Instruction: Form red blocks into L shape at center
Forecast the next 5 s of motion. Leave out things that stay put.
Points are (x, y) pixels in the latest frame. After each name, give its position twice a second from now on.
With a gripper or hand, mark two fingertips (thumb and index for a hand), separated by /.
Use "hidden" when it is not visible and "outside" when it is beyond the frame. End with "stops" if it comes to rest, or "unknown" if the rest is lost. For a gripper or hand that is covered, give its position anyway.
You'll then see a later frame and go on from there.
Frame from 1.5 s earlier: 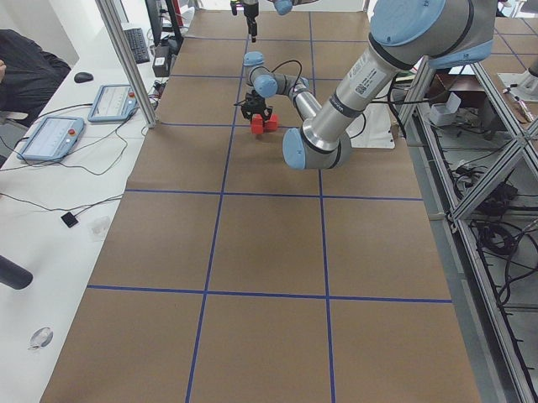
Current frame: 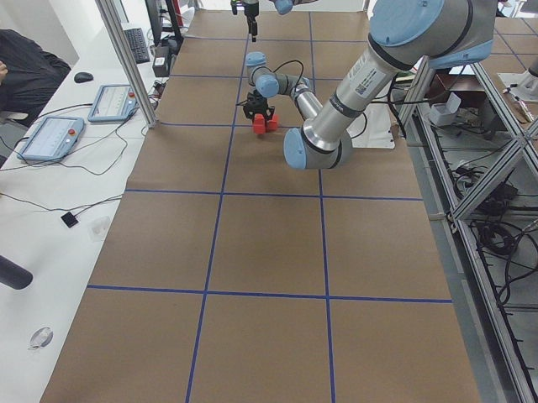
human hand: (3, 65)/(8, 71) outside (8, 65)/(17, 72) outside outside outside (10, 66)/(19, 73) (13, 69)/(23, 76) (17, 71)/(26, 79) (20, 74)/(30, 81) (20, 75)/(31, 82)
robot's left gripper: (265, 126)/(255, 125) (267, 126)/(256, 125) (267, 126)/(257, 125) (267, 126)/(256, 125) (267, 125)/(256, 124) (269, 124)/(253, 122) (271, 122)/(253, 121) (267, 115)/(248, 112) (261, 128)/(246, 118) (262, 157)/(253, 142) (241, 194)/(238, 175)
robot's right gripper: (254, 41)/(251, 33) (255, 41)/(251, 33) (255, 41)/(251, 33) (254, 41)/(251, 33) (254, 41)/(251, 33) (254, 41)/(251, 33) (254, 41)/(251, 33) (253, 41)/(250, 32) (250, 39)/(247, 30) (249, 33)/(247, 23) (250, 18)/(249, 12)

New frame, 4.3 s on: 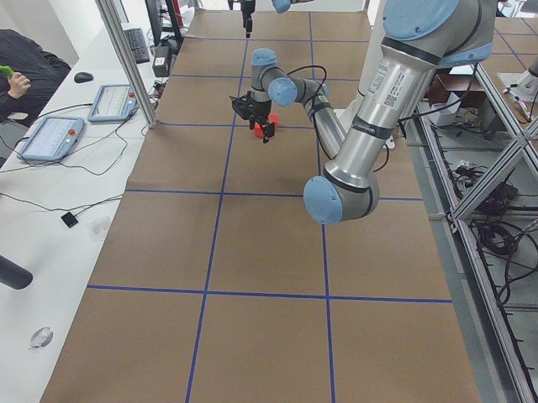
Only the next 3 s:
robot's left gripper: (265, 146)/(253, 133) (252, 176)/(246, 159) (228, 233)/(233, 209) (231, 279)/(242, 251) (234, 280)/(241, 251) stops
robot's right gripper: (249, 36)/(246, 26) (248, 25)/(247, 17) (254, 12)/(252, 6) (258, 7)/(258, 1) (261, 3)/outside stops

